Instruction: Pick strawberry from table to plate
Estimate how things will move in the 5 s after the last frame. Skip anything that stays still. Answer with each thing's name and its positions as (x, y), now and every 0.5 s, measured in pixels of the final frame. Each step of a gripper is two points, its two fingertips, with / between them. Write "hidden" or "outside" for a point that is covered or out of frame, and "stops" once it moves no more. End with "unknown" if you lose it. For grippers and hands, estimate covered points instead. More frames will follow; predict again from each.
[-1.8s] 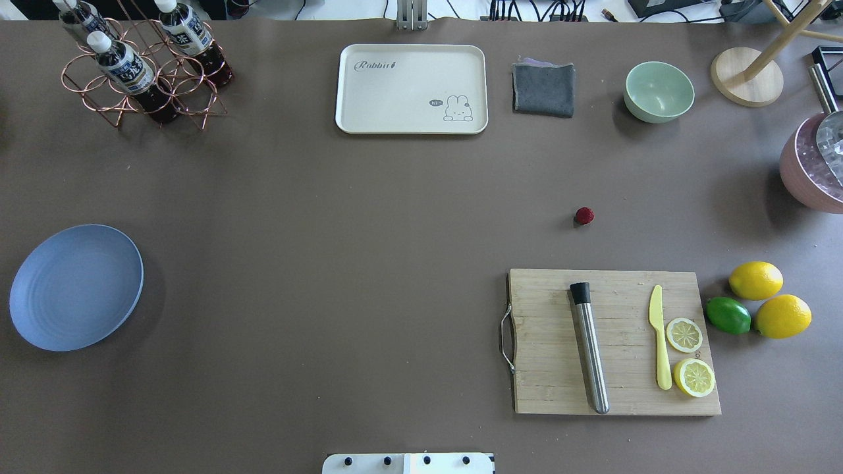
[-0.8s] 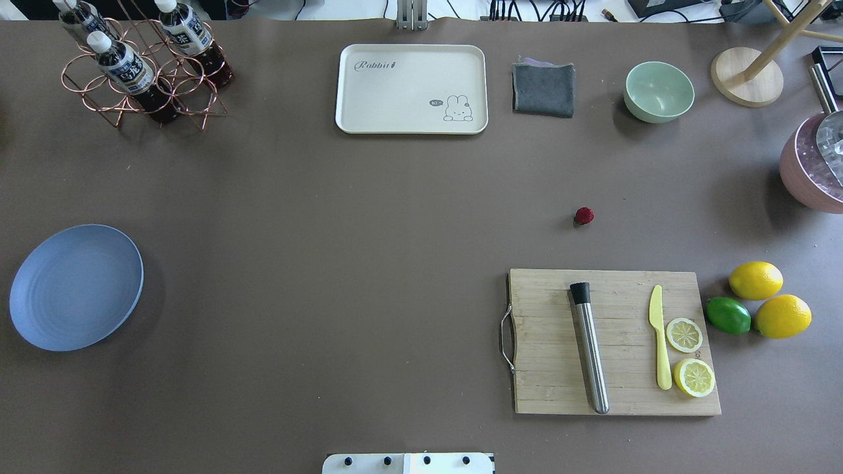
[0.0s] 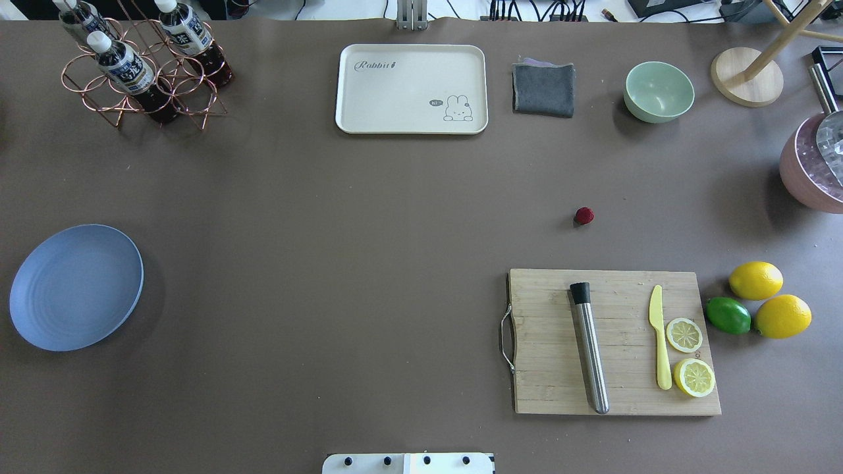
blue plate: (76, 287) (76, 287) (76, 287) (76, 287) (76, 287) (76, 287) (76, 287) (77, 287) (115, 285) (205, 226) (284, 216)
robot's left gripper: outside outside outside outside outside/(3, 262) outside/(24, 281) (2, 277)/(31, 287) (21, 284)/(37, 290) (58, 275)/(59, 276) (145, 222)/(147, 222) (268, 200)/(270, 200)
robot's right gripper: outside outside outside outside (840, 186)/outside (833, 188)/outside (829, 188)/outside stops

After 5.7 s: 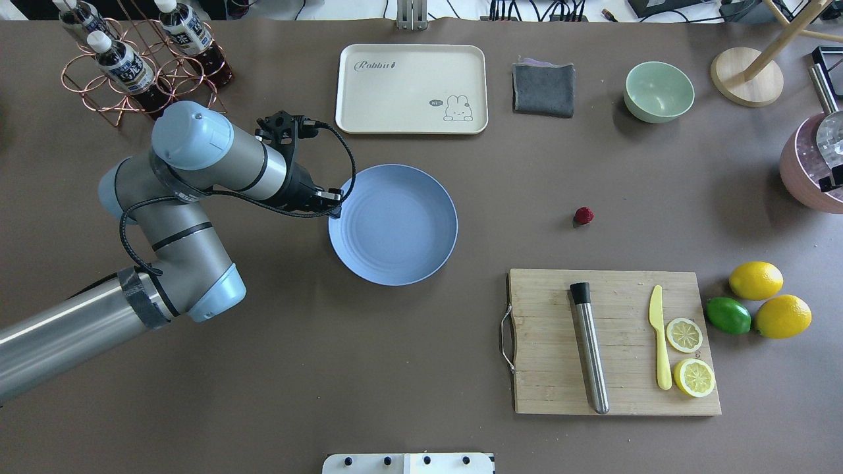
blue plate: (393, 224) (414, 234) stops
red strawberry: (584, 216) (584, 216) (584, 216) (584, 216) (584, 216) (584, 216) (569, 215) (535, 211) (501, 208) (479, 205) hidden
robot's left gripper: (351, 225)/(353, 225) (342, 217)/(364, 219) (254, 159)/(296, 163) (107, 92)/(150, 105) outside outside outside outside outside outside outside
robot's right gripper: (812, 182)/outside (770, 176)/(817, 176) (692, 178)/(739, 175) (619, 199)/(666, 199) (574, 215)/(621, 214) (560, 221)/(605, 218) (561, 221)/(599, 218) (566, 218)/(583, 217) (523, 200)/(539, 203) (446, 210)/(463, 214) (412, 222)/(429, 226)

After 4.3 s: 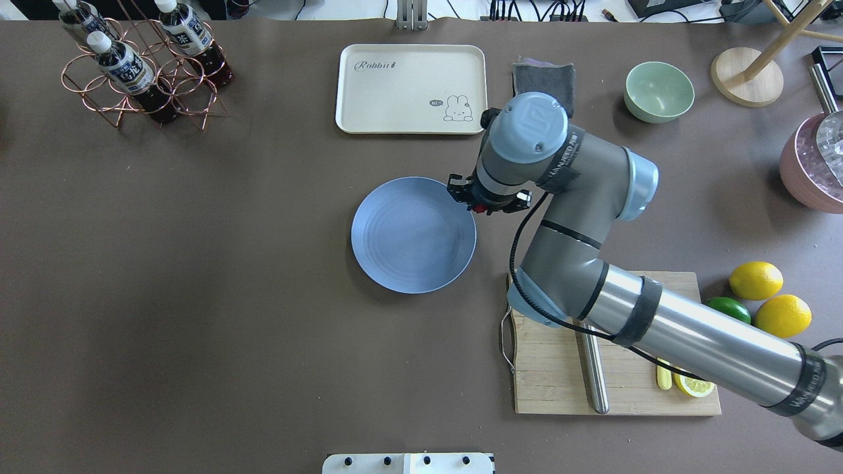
red strawberry: (479, 205) hidden hidden hidden hidden (410, 229) stops
robot's right gripper: (472, 206)/(489, 210) (420, 219)/(436, 223) (403, 227)/(420, 230) (403, 230)/(420, 233) (390, 221)/(433, 228) (421, 179)/(469, 191) (551, 140)/(603, 142) (727, 132)/(779, 121) outside outside outside

